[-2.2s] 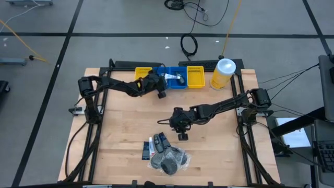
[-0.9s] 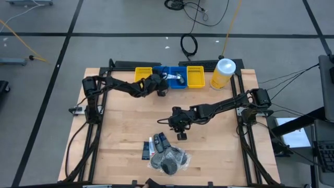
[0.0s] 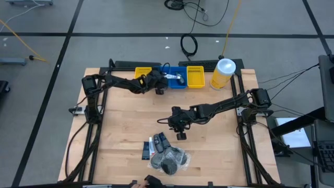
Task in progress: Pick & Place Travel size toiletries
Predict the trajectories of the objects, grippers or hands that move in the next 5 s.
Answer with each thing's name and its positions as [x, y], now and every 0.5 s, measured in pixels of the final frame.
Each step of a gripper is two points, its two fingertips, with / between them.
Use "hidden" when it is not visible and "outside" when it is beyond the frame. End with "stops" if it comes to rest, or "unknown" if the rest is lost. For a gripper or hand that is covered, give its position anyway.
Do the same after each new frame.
white toothpaste tube: [172, 77] [172, 77] [176, 80] [179, 85] stops
robot's left gripper: [165, 74]/[166, 79] [166, 74]/[167, 79] [167, 77]/[167, 78] [168, 81]/[168, 81] [168, 80]/[168, 80] [162, 79]/[162, 79] [165, 94]/[165, 95] [171, 106]/[171, 106] [174, 110]/[174, 111] stops
robot's right gripper: [169, 129]/[169, 125] [168, 129]/[168, 125] [168, 129]/[168, 125] [168, 129]/[168, 125] [170, 124]/[169, 120] [174, 104]/[175, 100] [180, 89]/[181, 85] [184, 86]/[186, 83] [183, 85]/[184, 83] stops

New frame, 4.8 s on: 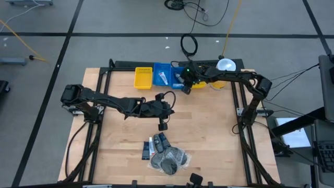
white toothpaste tube: [179, 85] [179, 85] [181, 85] [178, 82] [170, 78] [166, 76] [164, 75] [162, 74] stops
robot's left gripper: [175, 111]/[175, 111] [175, 111]/[175, 111] [175, 111]/[175, 111] [175, 111]/[175, 111] [175, 111]/[175, 111] [178, 111]/[178, 111] [179, 111]/[179, 112] [178, 112]/[179, 112] [178, 112]/[179, 112] [178, 115]/[178, 116] [173, 129]/[173, 130]
robot's right gripper: [182, 83]/[184, 81] [182, 86]/[184, 81] [183, 88]/[185, 84] [183, 86]/[183, 85] [177, 81]/[178, 79] [168, 77]/[169, 75] [162, 76]/[163, 74] [163, 76]/[163, 74] [162, 76]/[164, 73] [162, 85]/[164, 81] [172, 104]/[172, 100]

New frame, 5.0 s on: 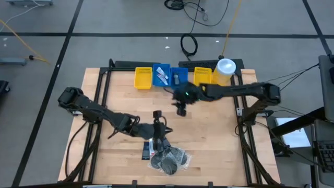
dark disc in clear wrapper: [173, 155] [173, 155] [173, 155] [173, 155] [173, 155] [173, 155] [173, 154] [172, 155] [170, 155] [173, 150] [178, 140]
dark disc in clear wrapper: [169, 166] [169, 166] [169, 166] [169, 166] [168, 166] [168, 166] [168, 167] [166, 172] [161, 175] stops
robot's left gripper: [173, 129]/[173, 130] [169, 132]/[169, 132] [168, 137]/[168, 138] [168, 138]/[168, 139] [166, 138]/[166, 139] [168, 143]/[168, 143] [169, 145]/[169, 146] [169, 145]/[169, 146] [169, 145]/[169, 146] [170, 139]/[170, 140] [170, 139]/[170, 140]
robot's right gripper: [172, 104]/[172, 100] [184, 137]/[183, 133] [190, 154]/[189, 149] [188, 155]/[187, 150] [186, 155]/[184, 150] [183, 155]/[181, 150] [181, 152]/[179, 147] [176, 154]/[175, 150] [174, 152]/[174, 151] [176, 148]/[176, 147] [183, 138]/[183, 138]

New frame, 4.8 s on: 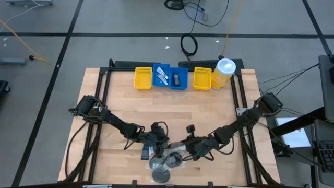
dark disc in clear wrapper: [176, 146] [181, 131] [183, 108] [189, 93] [196, 80] [202, 74] [203, 73] [203, 76] [203, 78] stops
robot's right gripper: [181, 142]/[181, 142] [186, 129]/[186, 128] [188, 108]/[188, 108] [193, 94]/[193, 94] [202, 85]/[202, 85] [209, 78]/[209, 78] [207, 78]/[207, 78] [206, 79]/[208, 77] [204, 80]/[206, 78] [193, 94]/[194, 92] [186, 118]/[187, 116]

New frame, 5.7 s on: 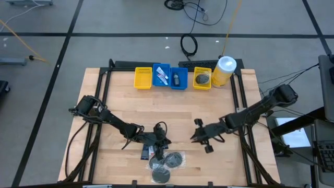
dark disc in clear wrapper: [173, 160] [173, 160] [173, 160] [173, 160] [173, 160] [173, 160] [170, 159] [168, 156] stops
dark navy tube: [164, 140] [164, 140] [164, 140] [164, 140] [164, 140] [165, 140] [169, 138] [172, 138] stops
robot's left gripper: [172, 143]/[172, 143] [172, 143]/[172, 143] [171, 147]/[171, 147] [170, 150]/[170, 150] [169, 154]/[169, 154] [168, 155]/[168, 155] [167, 157]/[168, 158] [170, 158]/[170, 159] stops
robot's right gripper: [191, 142]/[190, 139] [189, 155]/[188, 153] [188, 158]/[186, 156] [186, 157]/[185, 154] [186, 157]/[184, 154] [185, 158]/[183, 154] [181, 157]/[180, 153] [178, 152]/[177, 150] [178, 152]/[178, 152] [183, 148]/[183, 148] [185, 153]/[185, 152]

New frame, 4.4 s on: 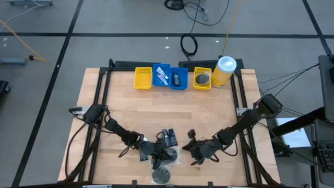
dark disc in clear wrapper: [169, 156] [169, 156] [168, 156] [168, 156] [169, 156] [170, 156] [171, 156] [173, 155] [172, 156] [175, 143] [178, 126]
robot's left gripper: [172, 159]/[172, 160] [171, 159]/[171, 160] [163, 154]/[163, 155] [163, 154]/[163, 155] [163, 152]/[164, 153] [165, 153]/[165, 154] [166, 154]/[166, 154] [166, 153]/[166, 154] [166, 151]/[167, 152] [166, 148]/[166, 148] [165, 147]/[166, 148]
robot's right gripper: [182, 148]/[182, 148] [186, 152]/[186, 152] [183, 155]/[182, 151] [182, 154]/[180, 150] [183, 153]/[181, 149] [182, 153]/[180, 149] [179, 154]/[178, 150] [178, 157]/[177, 155] [178, 156]/[178, 156] [181, 149]/[181, 149] [184, 133]/[184, 133]

